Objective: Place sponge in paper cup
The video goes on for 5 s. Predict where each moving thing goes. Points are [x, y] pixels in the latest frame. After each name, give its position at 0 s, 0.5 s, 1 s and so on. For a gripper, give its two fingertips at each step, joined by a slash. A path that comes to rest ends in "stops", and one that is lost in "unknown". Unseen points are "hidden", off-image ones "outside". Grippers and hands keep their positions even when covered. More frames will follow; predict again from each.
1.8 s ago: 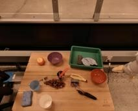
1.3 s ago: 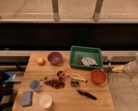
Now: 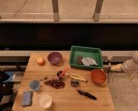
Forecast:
robot's right gripper: [114, 70]/[129, 78] [106, 67]/[121, 73] [90, 66]/[105, 69] [73, 72]/[88, 71] [70, 73]/[85, 71] [69, 73]/[84, 70] [55, 74]/[69, 67] [41, 80]/[55, 70] [30, 87]/[44, 73] [31, 87]/[43, 73] [27, 91]/[40, 77]

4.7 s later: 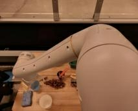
blue sponge: [27, 99] [27, 99] [27, 99] [27, 99] [27, 99] [27, 99] [27, 99] [27, 101] [26, 101] stops
blue plastic cup: [35, 86] [35, 86] [35, 86] [35, 86] [35, 86] [35, 86] [35, 86] [31, 88] [29, 91] stops
robot's right gripper: [29, 89]/[42, 75] [27, 93]/[40, 78] [27, 98]/[40, 85] [25, 102]/[38, 89] [24, 102]/[38, 89] [24, 102]/[38, 89] [24, 102]/[38, 89] [24, 102]/[38, 89] [24, 101]/[38, 86] [21, 97]/[36, 82] [21, 100]/[34, 84]

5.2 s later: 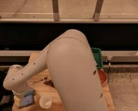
blue sponge: [26, 101] [26, 101] [26, 101] [26, 101] [25, 102] [25, 103] [25, 103] [25, 103] [25, 102] [24, 103] [24, 104]
blue plastic cup: [28, 92] [27, 92] [25, 92] [25, 92] [25, 92] [24, 91] [24, 91] [24, 91] hidden hidden hidden
robot's right gripper: [21, 103]/[33, 87] [18, 107]/[30, 90] [18, 110]/[29, 93] outside/[30, 96] outside/[29, 96] outside/[28, 95] [17, 110]/[28, 94] [19, 110]/[29, 94] [22, 109]/[31, 93] [23, 109]/[30, 96] [26, 104]/[29, 100]

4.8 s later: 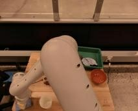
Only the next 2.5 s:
blue sponge: [24, 104] [24, 105] [25, 104] [26, 99] [29, 92] [31, 88]
robot's right gripper: [25, 106]/[29, 98] [28, 101]/[29, 100] [30, 99]/[30, 98] [30, 96]/[31, 95] [33, 90]/[34, 89] [39, 83]/[40, 82]

